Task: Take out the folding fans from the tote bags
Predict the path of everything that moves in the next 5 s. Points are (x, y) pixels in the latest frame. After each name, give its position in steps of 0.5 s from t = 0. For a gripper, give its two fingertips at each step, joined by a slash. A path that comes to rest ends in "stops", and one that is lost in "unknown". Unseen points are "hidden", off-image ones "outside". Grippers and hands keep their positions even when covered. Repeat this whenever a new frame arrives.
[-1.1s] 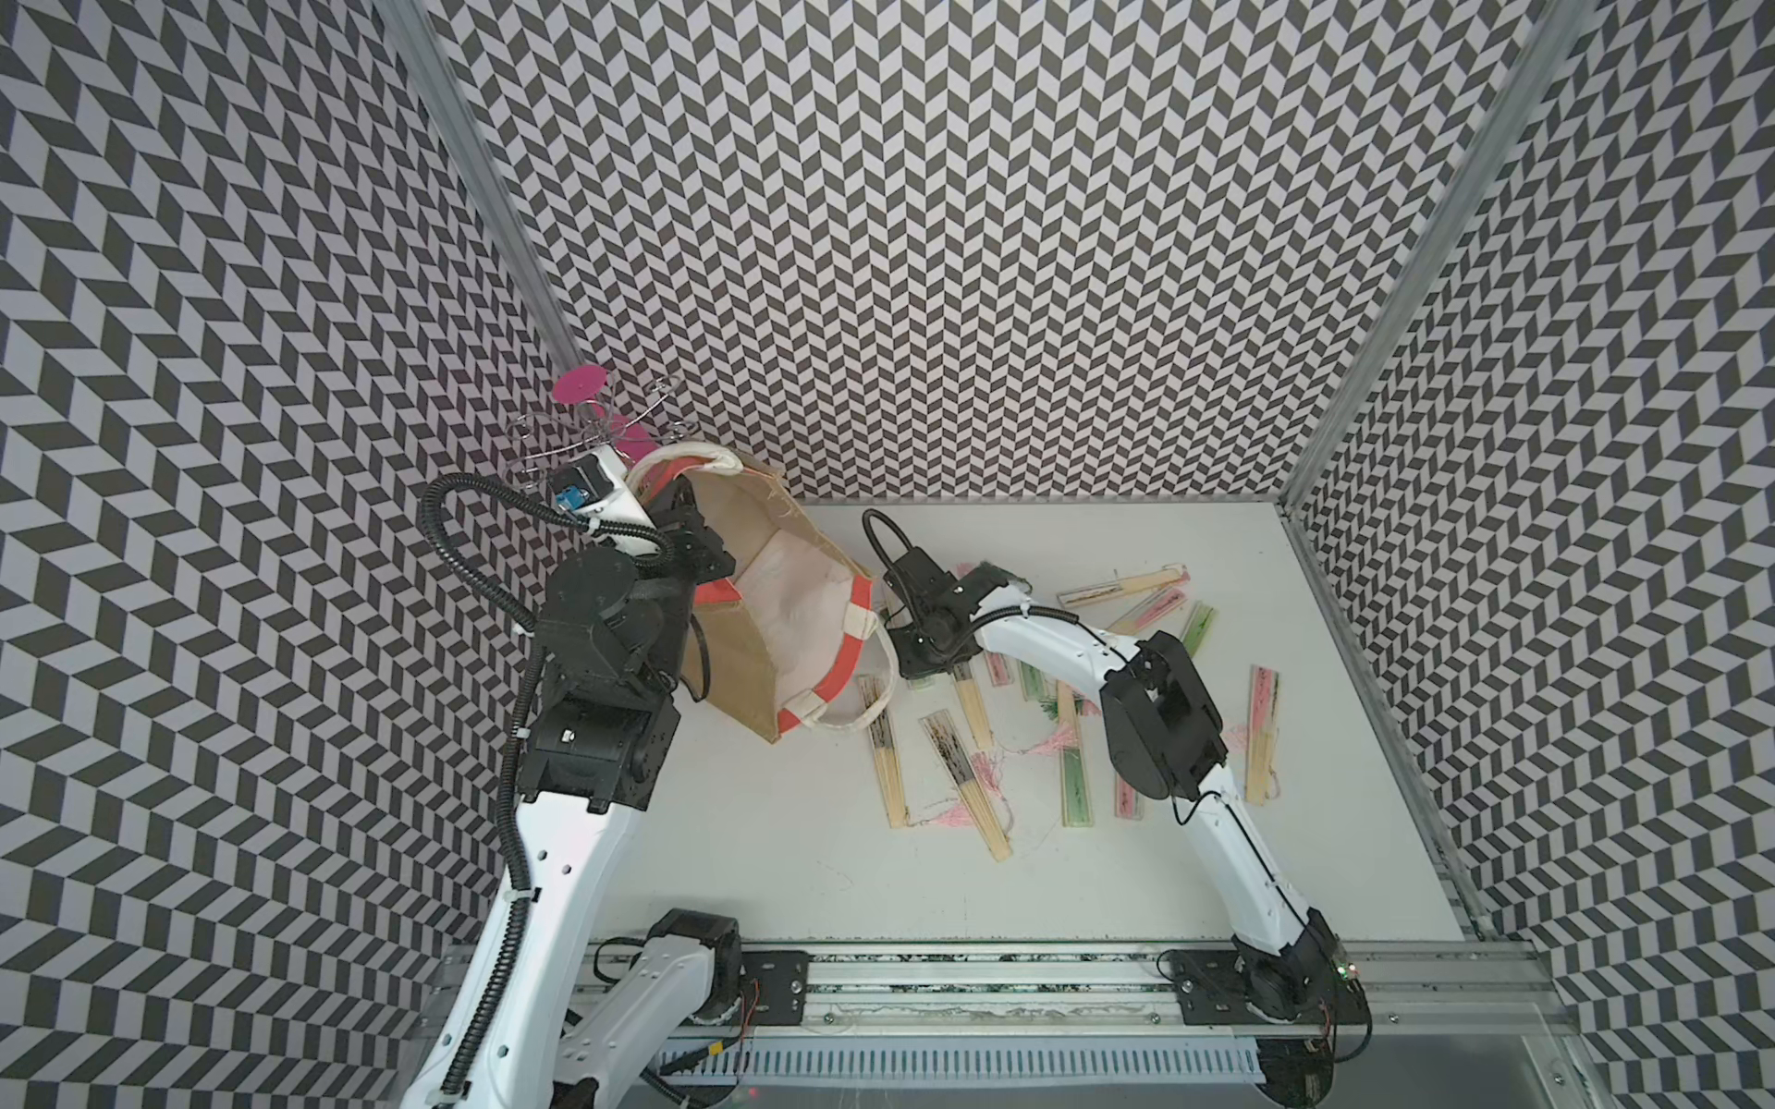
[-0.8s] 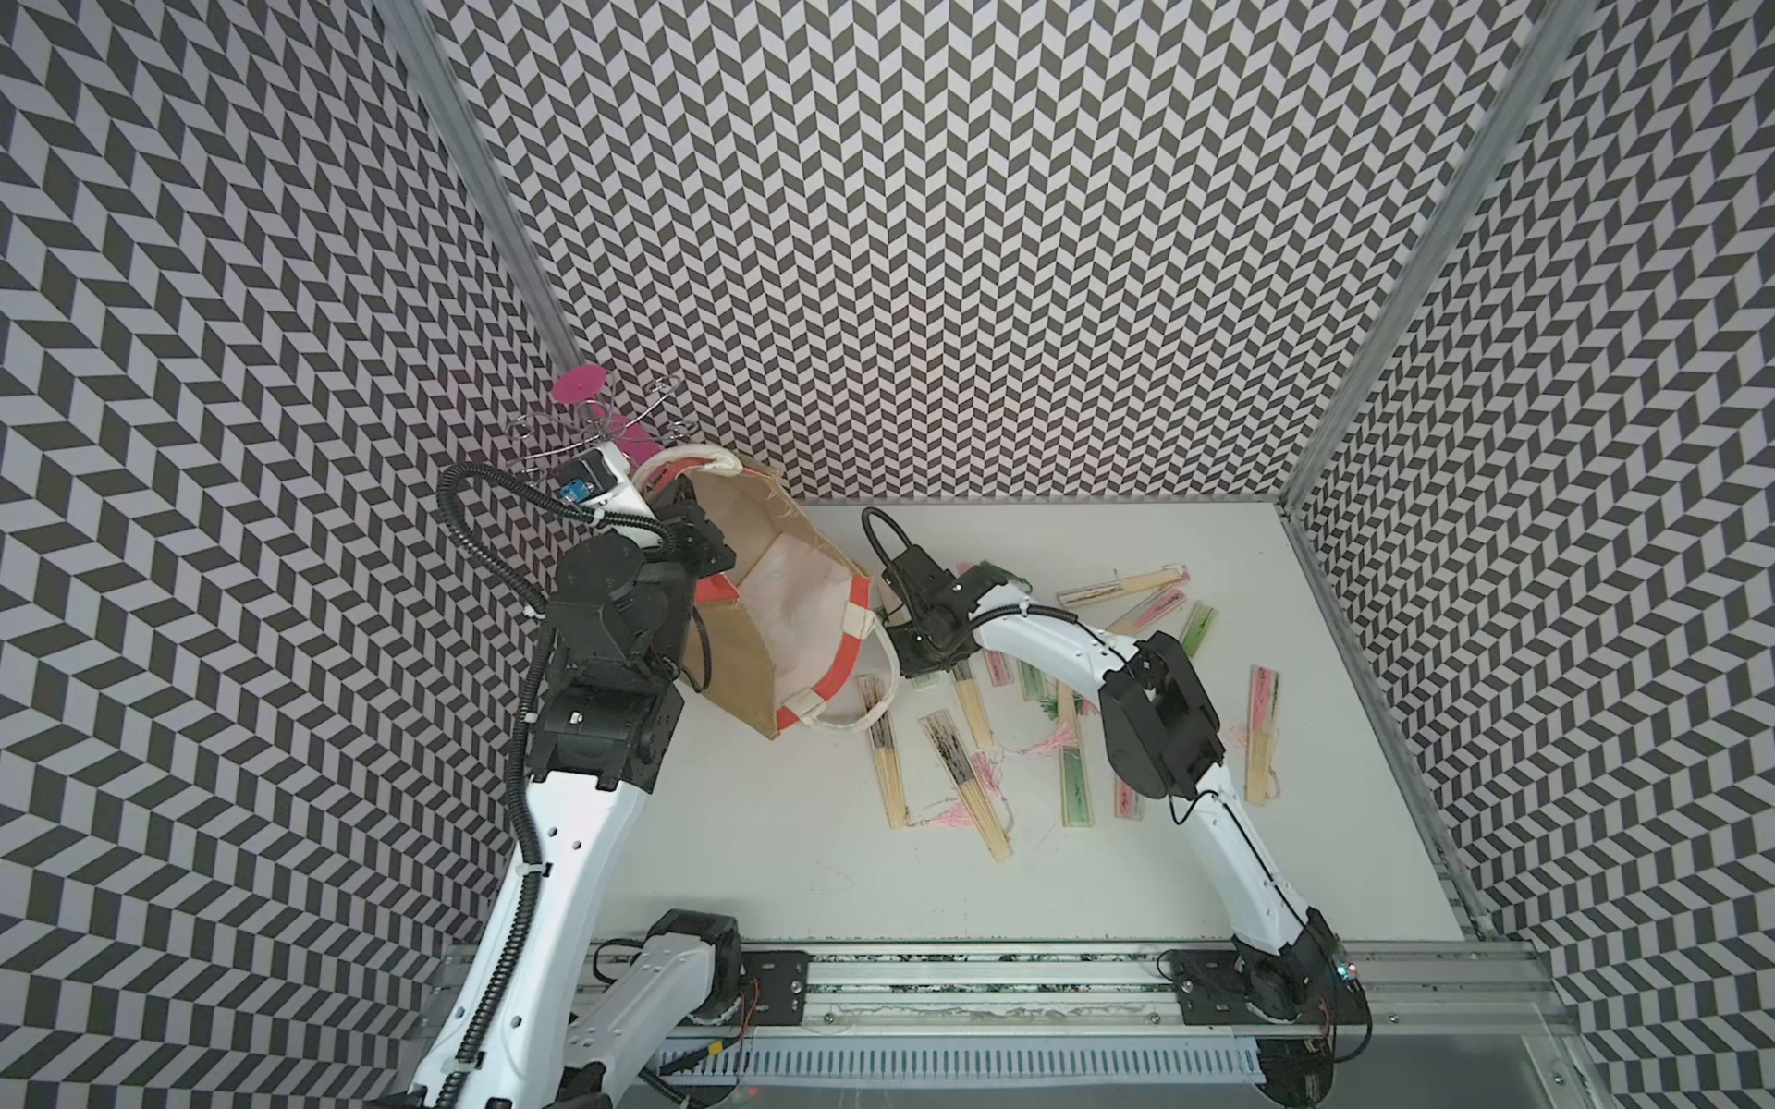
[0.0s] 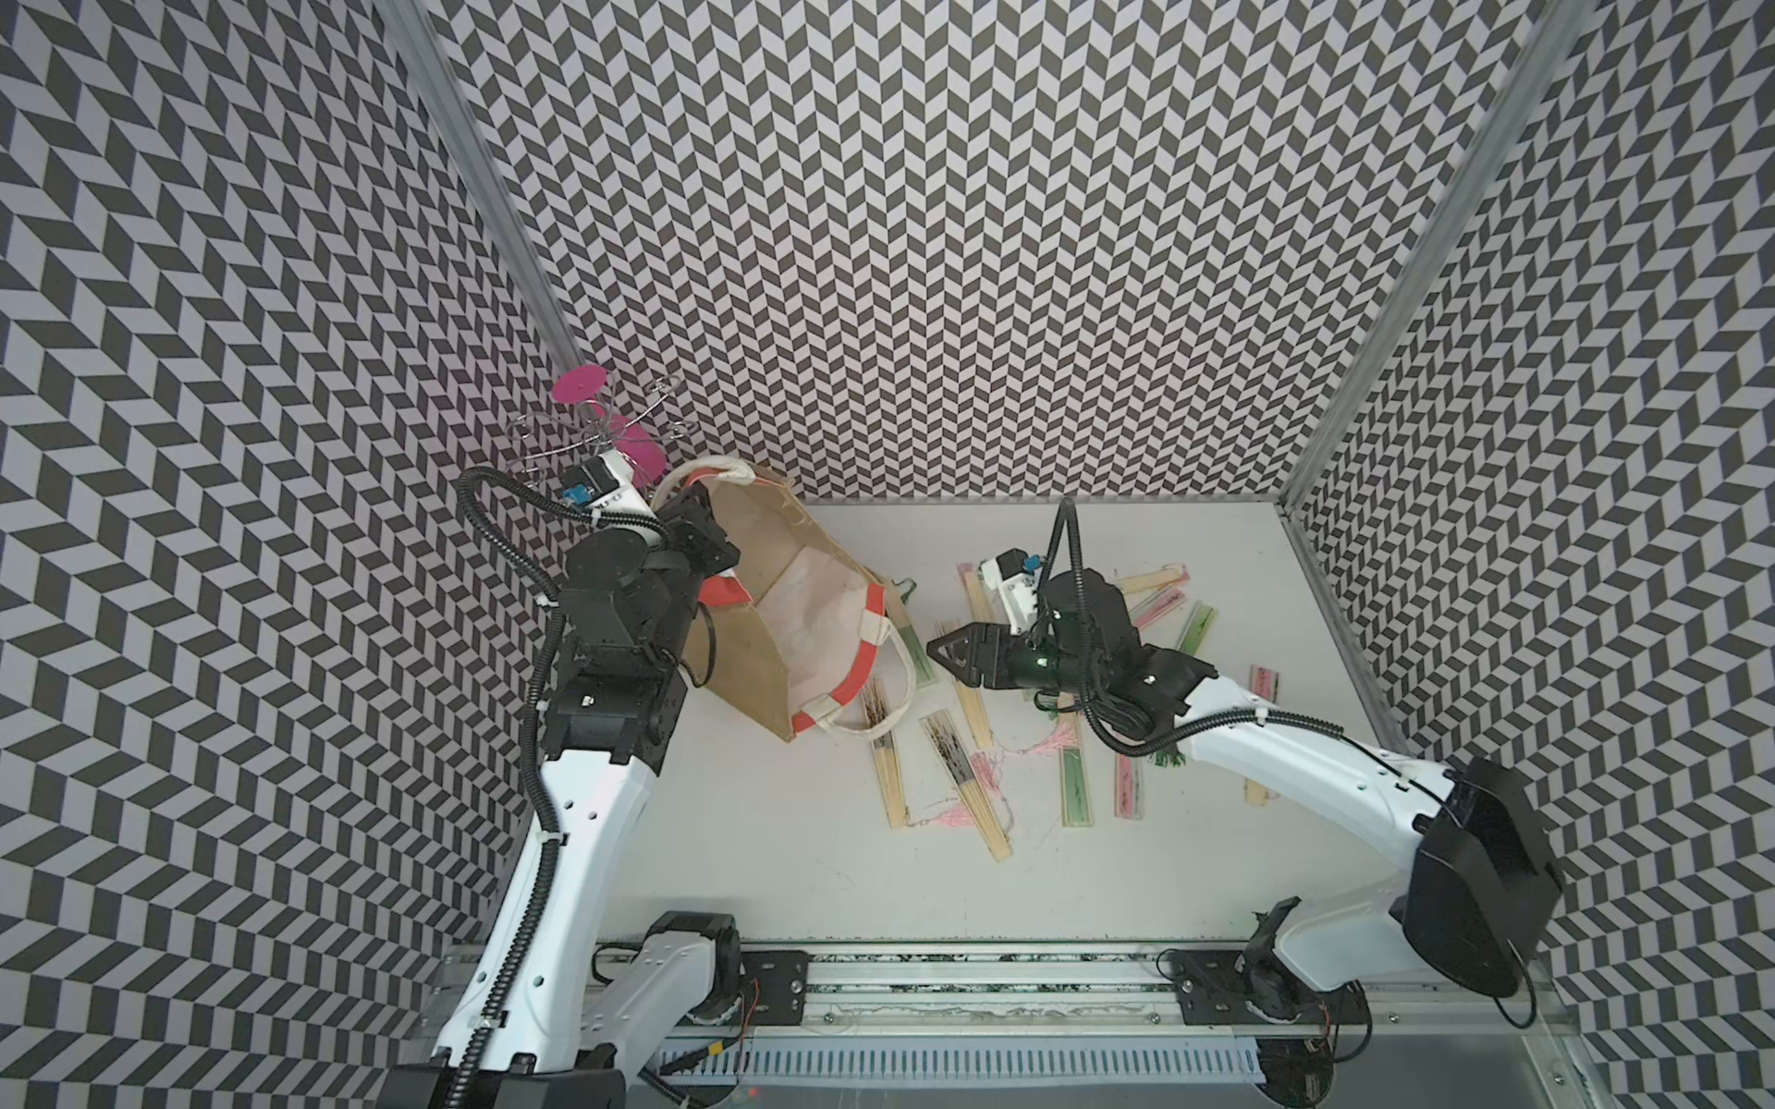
burlap tote bag with red trim: (782, 602) (782, 602) (766, 602) (757, 617) (749, 633) (741, 649) (749, 633) (758, 617) (769, 603) stops
robot's left gripper: (698, 488)/(699, 487) (706, 491)/(706, 491) (669, 501)/(670, 501) (676, 531)/(677, 531) (684, 533)/(684, 532) (685, 529)/(685, 529) (686, 527)/(686, 527) (689, 546)/(690, 546) (685, 573)/(689, 570) (691, 577)/(718, 559) (651, 538)/(699, 513)
robot's right gripper: (925, 652)/(949, 653) (851, 693)/(876, 692) (845, 660)/(848, 659) (857, 632)/(872, 630) (823, 738)/(844, 732) (788, 767)/(813, 759) (802, 703)/(804, 703) (820, 652)/(822, 652) (815, 628)/(818, 627) (832, 571)/(855, 571) (834, 550)/(875, 548)

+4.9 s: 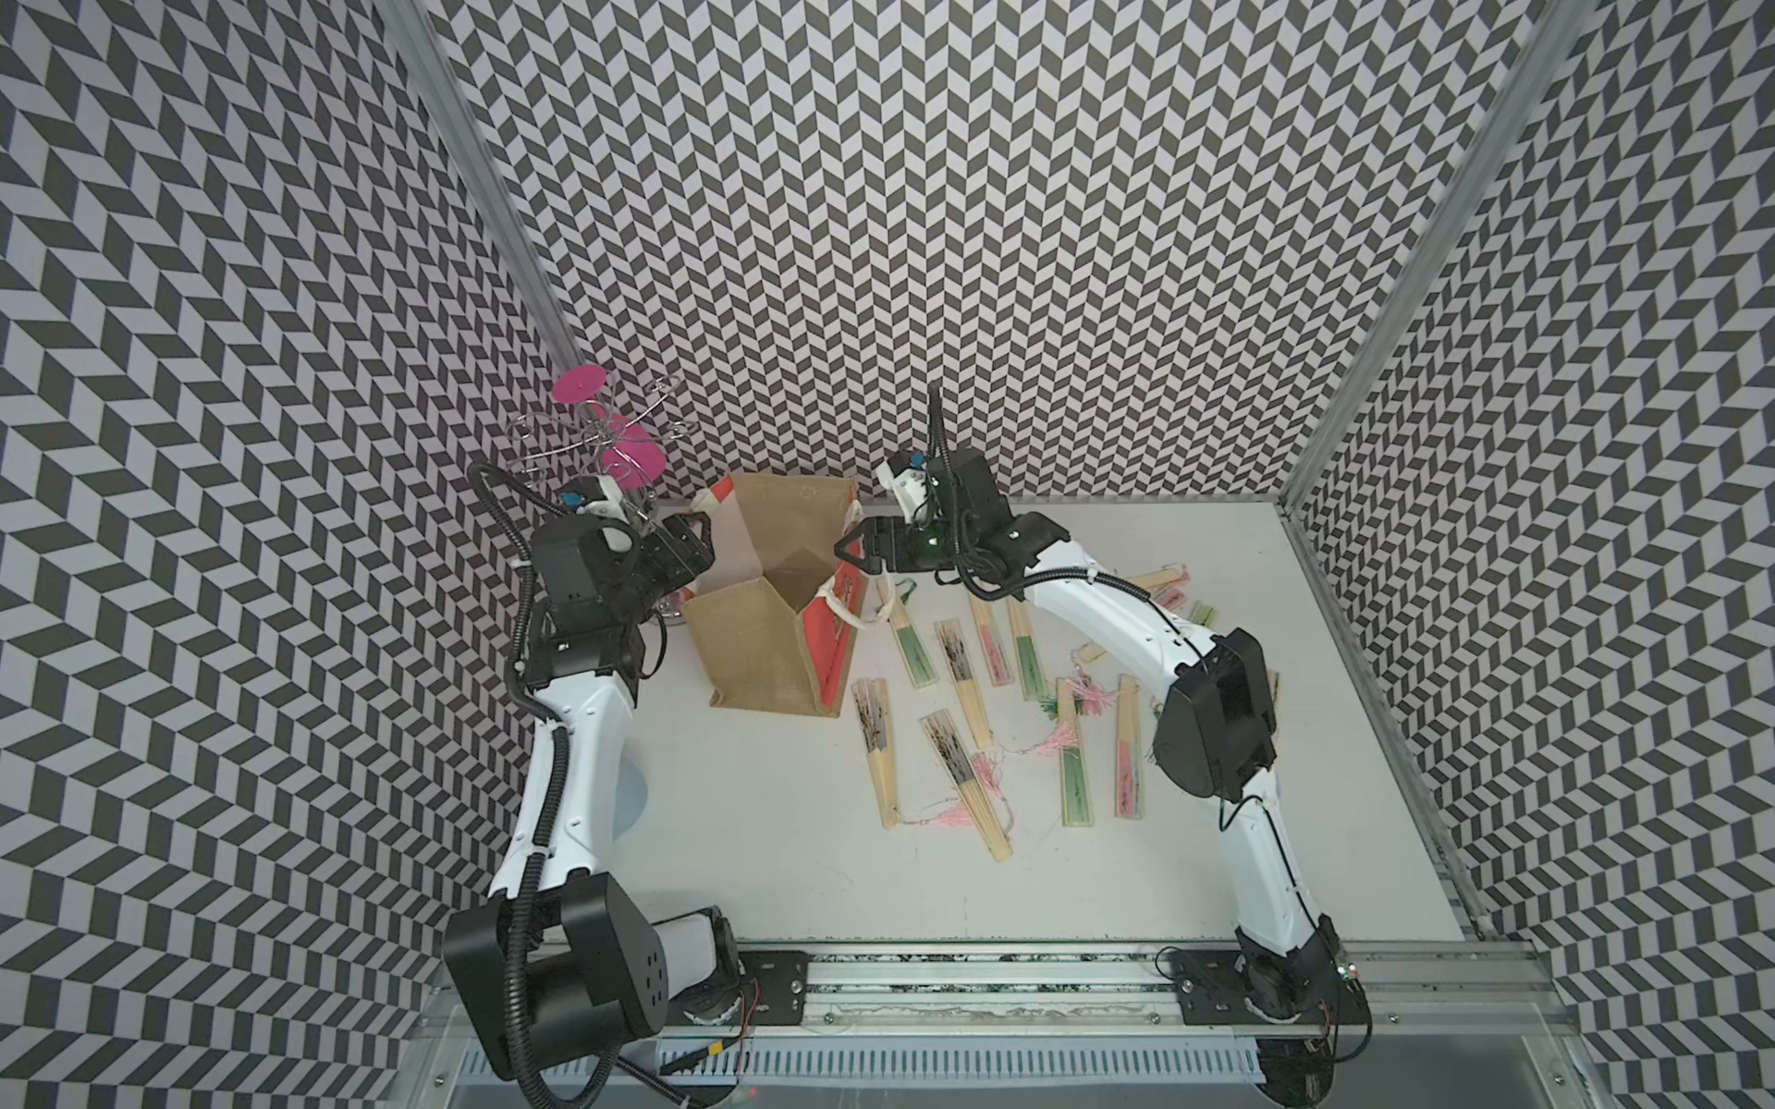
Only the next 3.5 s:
robot's left gripper: (662, 543)/(706, 518) (632, 534)/(699, 511) (699, 655)/(764, 632) (669, 671)/(741, 649) (682, 677)/(755, 670) (709, 665)/(776, 667) (715, 630)/(783, 630) (714, 632)/(782, 632)
robot's right gripper: (833, 551)/(869, 549) (871, 530)/(919, 519) (1141, 578)/(1219, 586) (1233, 628)/(1315, 660) (1220, 649)/(1293, 679) (1190, 639)/(1262, 653) (1178, 636)/(1250, 644) (1163, 629)/(1234, 628)

